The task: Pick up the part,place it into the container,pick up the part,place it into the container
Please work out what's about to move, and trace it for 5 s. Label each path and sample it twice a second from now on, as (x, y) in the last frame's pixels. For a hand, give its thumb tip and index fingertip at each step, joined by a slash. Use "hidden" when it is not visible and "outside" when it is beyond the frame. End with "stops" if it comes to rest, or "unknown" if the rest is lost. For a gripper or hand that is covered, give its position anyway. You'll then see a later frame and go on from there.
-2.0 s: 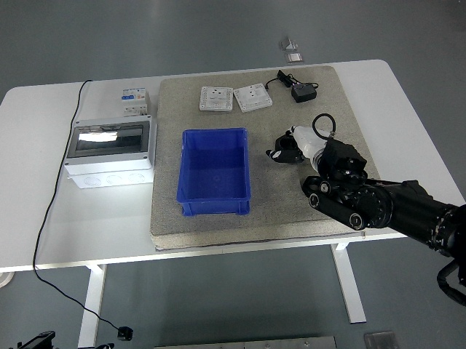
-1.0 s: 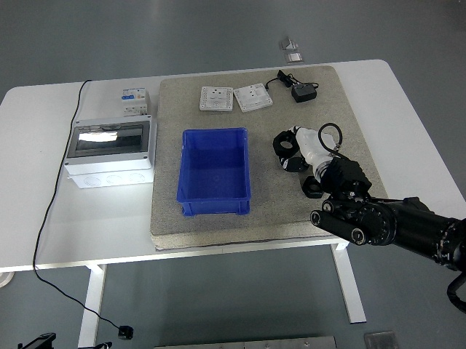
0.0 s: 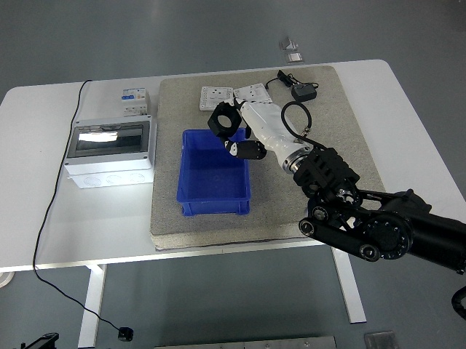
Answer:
black hex nut: (224, 121) (226, 148) (233, 149) (227, 155) stops
black hex nut: hidden hidden hidden (313, 187) (313, 187) (313, 183) (312, 175) (237, 136) (220, 148) (208, 181) (198, 193)
black and white robot hand: (224, 140)/(224, 106) (231, 167)/(219, 135) (234, 171)/(223, 116) (320, 164)/(334, 116) (317, 190)/(324, 144) (310, 194)/(314, 157) (311, 187)/(310, 159) (239, 153)/(233, 123) (224, 164)/(213, 131) (231, 167)/(234, 118) (273, 157)/(285, 119)

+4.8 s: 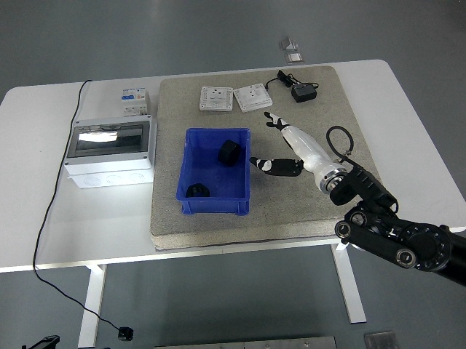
black and white robot hand: (251, 160)/(265, 113) (305, 152)/(316, 128) (351, 147)/(353, 133) (373, 142)/(366, 122) (384, 131)/(376, 110) (400, 100)/(385, 107) (401, 101)/(389, 106) (384, 105)/(360, 113) (404, 97)/(366, 105) (421, 99)/(376, 111) (429, 103)/(382, 119)

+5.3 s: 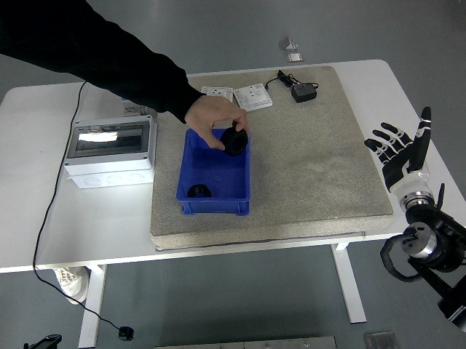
black hex nut: (234, 141) (291, 138) (289, 146) (291, 151) stops
black hex nut: (199, 193) (199, 193) (247, 180) (299, 181) (312, 187) stops
black and white robot hand: (427, 108)/(382, 124) (420, 105)/(377, 124) (400, 109)/(362, 129) (365, 97)/(336, 119) (323, 97)/(312, 110) (280, 113)/(290, 109) (273, 134)/(291, 114) (274, 152)/(285, 123) (272, 162)/(280, 136) (275, 159)/(282, 135) (277, 161)/(283, 140)
human hand: (222, 148)/(239, 129) (261, 141)/(281, 136) (238, 175)/(260, 177) (230, 172)/(258, 164) outside outside outside outside outside outside outside

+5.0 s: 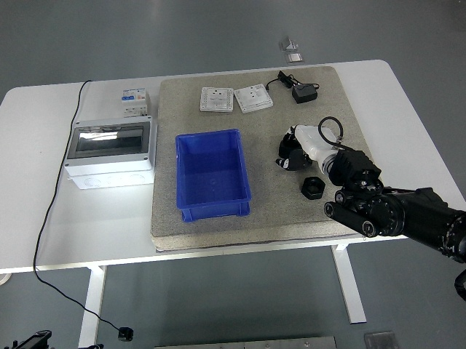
black hex nut: (291, 151) (291, 151) (291, 151) (291, 151) (291, 151) (290, 151) (289, 151) (289, 152) (287, 132) (281, 118) (252, 121)
black and white robot hand: (277, 161)/(283, 140) (285, 149)/(290, 127) (277, 150)/(285, 131) (284, 153)/(293, 132) (285, 157)/(298, 136) (279, 163)/(294, 140) (275, 165)/(289, 139) (283, 167)/(288, 140) (282, 146)/(285, 119) (276, 132)/(280, 104) (249, 138)/(249, 106)

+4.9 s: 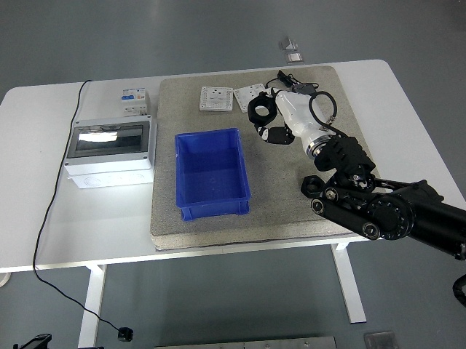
black hex nut: (262, 111) (213, 161) (198, 163) (191, 164) stops
black hex nut: (312, 187) hidden hidden (312, 187) (312, 187) (312, 187) (316, 182) (273, 134) (213, 165) (220, 167) (218, 155)
black and white robot hand: (257, 127)/(260, 96) (216, 179)/(208, 145) (224, 171)/(216, 127) (267, 160)/(274, 112) (299, 187)/(309, 146) (303, 196)/(307, 159) (308, 190)/(309, 168) (267, 147)/(267, 120) (212, 180)/(204, 150) (222, 167)/(206, 124) (221, 150)/(232, 89)

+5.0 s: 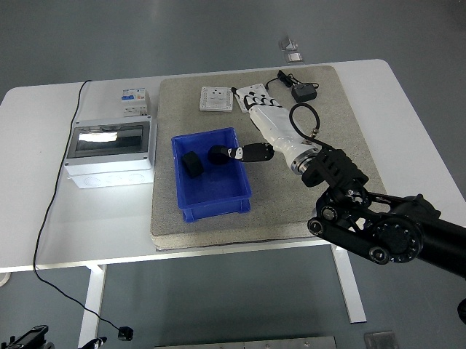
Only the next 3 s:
black and white robot hand: (221, 150)/(232, 89) (337, 105)/(350, 80) (428, 76)/(429, 75) (451, 78)/(445, 87) (450, 82)/(445, 92) (451, 87)/(446, 84) (449, 100)/(442, 76)

